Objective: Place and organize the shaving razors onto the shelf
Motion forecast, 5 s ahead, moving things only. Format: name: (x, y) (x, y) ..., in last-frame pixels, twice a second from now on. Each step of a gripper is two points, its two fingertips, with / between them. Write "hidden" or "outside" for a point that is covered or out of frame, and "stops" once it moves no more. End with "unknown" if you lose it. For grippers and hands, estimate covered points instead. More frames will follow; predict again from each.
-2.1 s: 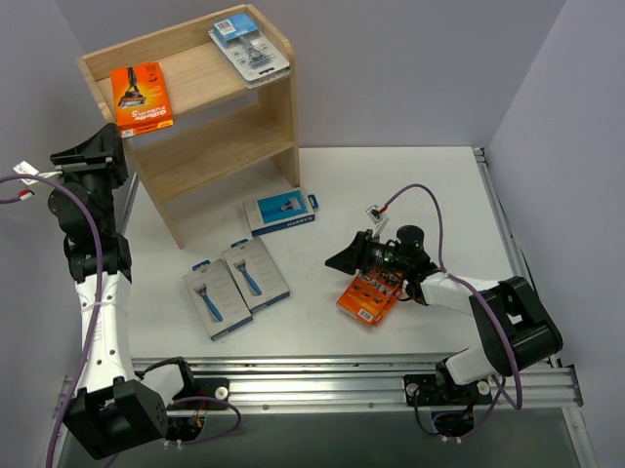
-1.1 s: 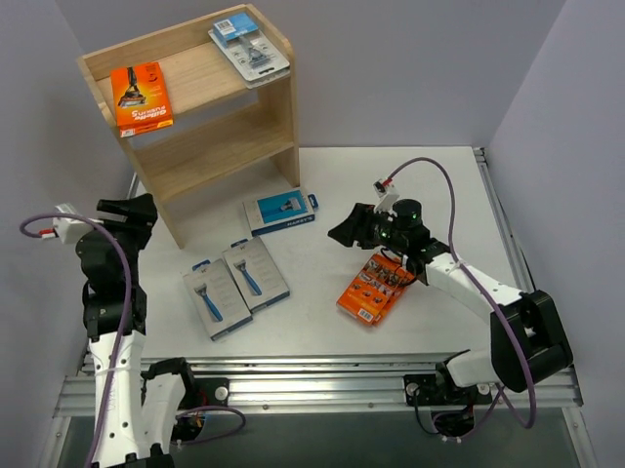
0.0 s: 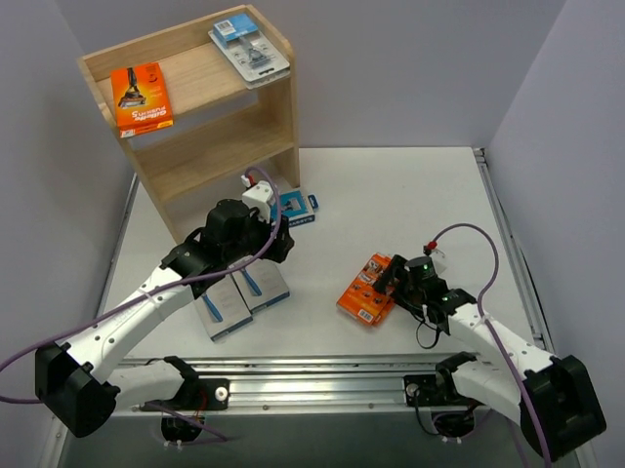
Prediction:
orange Gillette razor box: (368, 290) (338, 280) (320, 274) (320, 274) (320, 274) (310, 267) (300, 241) (303, 222) (298, 244) (292, 265) (303, 281)
orange Gillette razor box: (377, 292) (345, 278) (326, 270) stops
robot's left gripper: (267, 231)/(293, 241) (256, 228)/(283, 238) (246, 224)/(275, 233) (221, 216)/(255, 222) (220, 218)/(255, 223) (221, 218)/(256, 224) (218, 217)/(254, 222) (202, 197)/(237, 208) (235, 229)/(256, 246) (237, 219)/(254, 257) (257, 227)/(267, 257)
robot's right gripper: (374, 284)/(403, 301) (339, 266)/(356, 271) (322, 261)/(344, 263) (322, 308)/(343, 317) (317, 291)/(334, 307) (319, 288)/(322, 293) (296, 259)/(301, 262) (323, 257)/(328, 252) (325, 266)/(327, 259) (334, 289)/(334, 280) (342, 303)/(341, 294)

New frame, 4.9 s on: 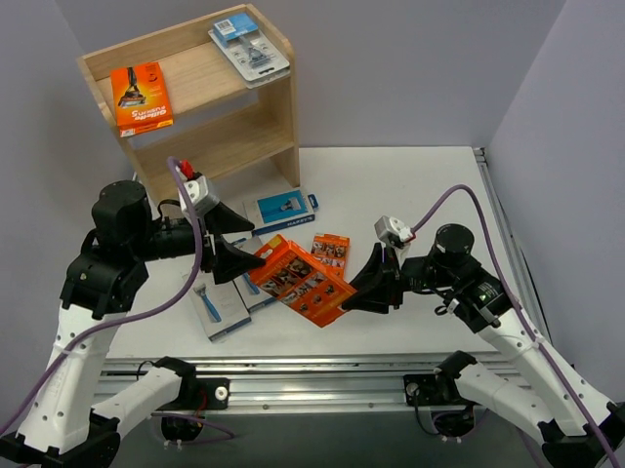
orange Gillette razor box: (303, 281) (303, 284) (304, 286) (301, 273) (298, 252) (256, 165) (226, 112) (203, 76) (161, 82) (147, 80) (143, 74)
robot's left gripper: (255, 227)/(266, 260) (265, 238)/(267, 269) (274, 248)/(272, 278) (278, 260)/(279, 274) (273, 246)/(275, 256) (226, 158)/(235, 170) (202, 96)/(216, 105) (197, 81)/(207, 91) (142, 87)/(153, 97) (149, 86)/(159, 96) (139, 97)/(149, 106)
robot's right gripper: (342, 303)/(340, 294) (344, 306)/(342, 297) (344, 306)/(342, 296) (342, 305)/(341, 296) (342, 312)/(340, 277) (346, 306)/(351, 267) (340, 302)/(346, 265) (335, 313)/(339, 275) (327, 310)/(334, 276) stops

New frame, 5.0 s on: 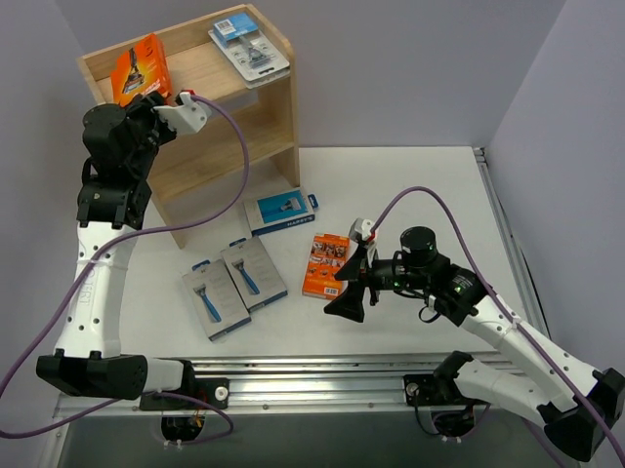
orange Gillette razor box: (143, 73) (148, 82) (149, 84) (149, 84) (149, 84) (149, 84) (149, 84) (150, 84) (150, 82) (146, 82) (137, 85)
robot's left gripper: (140, 97)/(149, 106) (121, 84)/(151, 110) (122, 90)/(155, 117) (127, 100)/(161, 128) (114, 86)/(160, 118) (163, 25)/(185, 34) (162, 38)/(195, 45) (155, 55)/(188, 62) (148, 69)/(181, 74) (138, 65)/(167, 68) (128, 64)/(157, 65)

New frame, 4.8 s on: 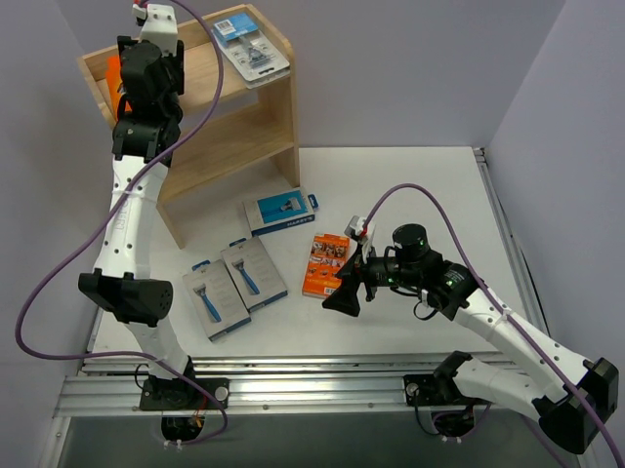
robot's left gripper: (131, 64)/(161, 66) (120, 64)/(150, 65) (95, 67)/(132, 66) (82, 45)/(128, 44) (144, 21)/(175, 20) (219, 41)/(219, 41) (196, 40)/(196, 40) (168, 38)/(168, 38) (167, 53)/(167, 53) (163, 60)/(163, 60) (155, 69)/(155, 69)

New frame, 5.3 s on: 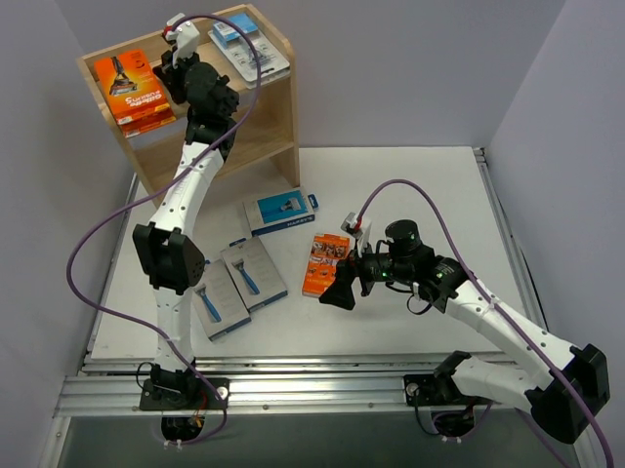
orange Gillette razor box: (326, 266) (326, 266) (326, 266) (326, 266) (326, 266) (326, 266) (326, 267) (326, 267) (324, 267) (319, 266) (313, 265)
robot's left gripper: (152, 70)/(152, 70) (146, 70)/(146, 70) (147, 70)/(147, 70) (149, 69)/(149, 69) (148, 52)/(148, 52) (197, 39)/(197, 39) (222, 104)/(244, 106) (248, 229)/(265, 239) (262, 242)/(279, 250) (285, 268)/(298, 271) (294, 263)/(294, 263)
robot's right gripper: (320, 298)/(335, 274) (320, 298)/(335, 274) (320, 298)/(335, 274) (320, 297)/(336, 273) (320, 297)/(336, 273) (321, 296)/(336, 272) (329, 274)/(356, 262) (330, 264)/(359, 268) (326, 262)/(354, 270) (320, 256)/(336, 263) (327, 261)/(330, 263)

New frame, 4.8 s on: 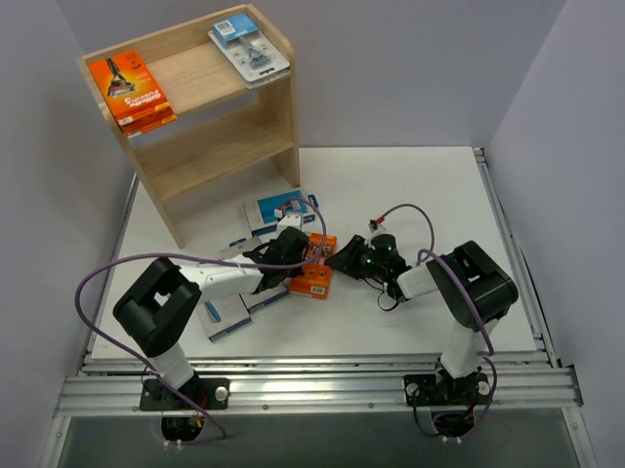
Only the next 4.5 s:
orange Gillette razor box: (313, 265) (313, 263) (325, 270) (317, 283) (316, 284) (315, 283) (317, 281) (328, 275) stops
robot's left gripper: (295, 265)/(295, 265) (294, 261)/(294, 261) (306, 269)/(306, 269) (288, 285)/(294, 285) (287, 285)/(290, 285) (294, 284)/(296, 284) (292, 284)/(294, 284) (295, 229)/(297, 230) (296, 278)/(297, 278) (287, 262)/(287, 262)
robot's right gripper: (326, 262)/(331, 265) (327, 262)/(330, 264) (317, 220)/(318, 220) (342, 260)/(354, 265) (345, 278)/(348, 279) (335, 290)/(337, 291) (328, 277)/(330, 278) (355, 229)/(357, 229) (358, 271)/(361, 271) (363, 284)/(365, 285)

